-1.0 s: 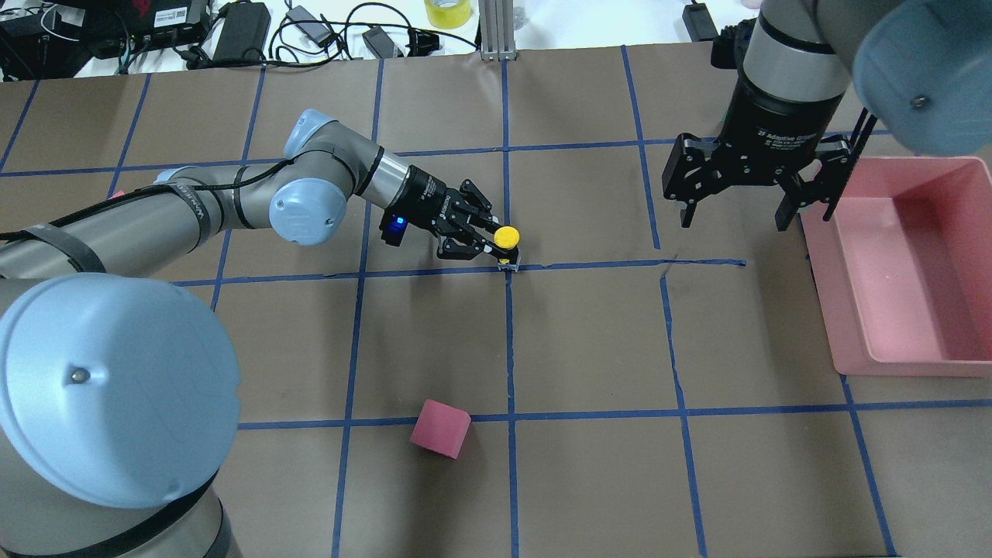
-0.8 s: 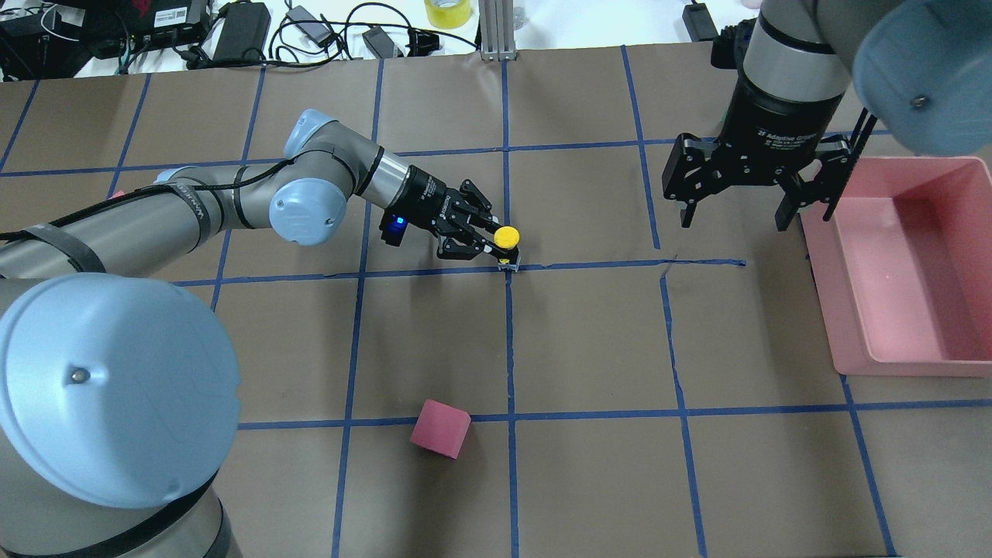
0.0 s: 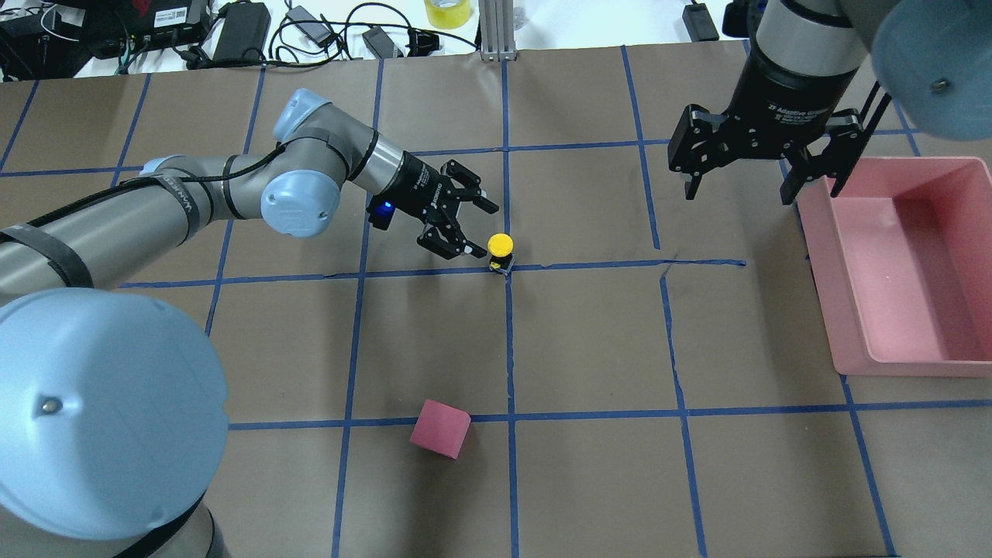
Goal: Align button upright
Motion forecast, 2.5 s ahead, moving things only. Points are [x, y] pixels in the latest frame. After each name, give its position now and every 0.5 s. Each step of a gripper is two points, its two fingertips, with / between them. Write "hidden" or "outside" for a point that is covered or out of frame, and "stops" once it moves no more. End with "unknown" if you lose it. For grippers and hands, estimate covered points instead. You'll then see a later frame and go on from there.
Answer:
robot's left gripper: [471, 221]/[487, 169] [443, 209]/[482, 157] [352, 221]/[420, 195] [274, 207]/[356, 206] [264, 179]/[345, 189] [259, 181]/[341, 192]
robot's right gripper: [706, 167]/[794, 174] [704, 153]/[789, 159] [691, 153]/[773, 159] [690, 153]/[772, 160] [695, 161]/[778, 167] [699, 170]/[782, 169]

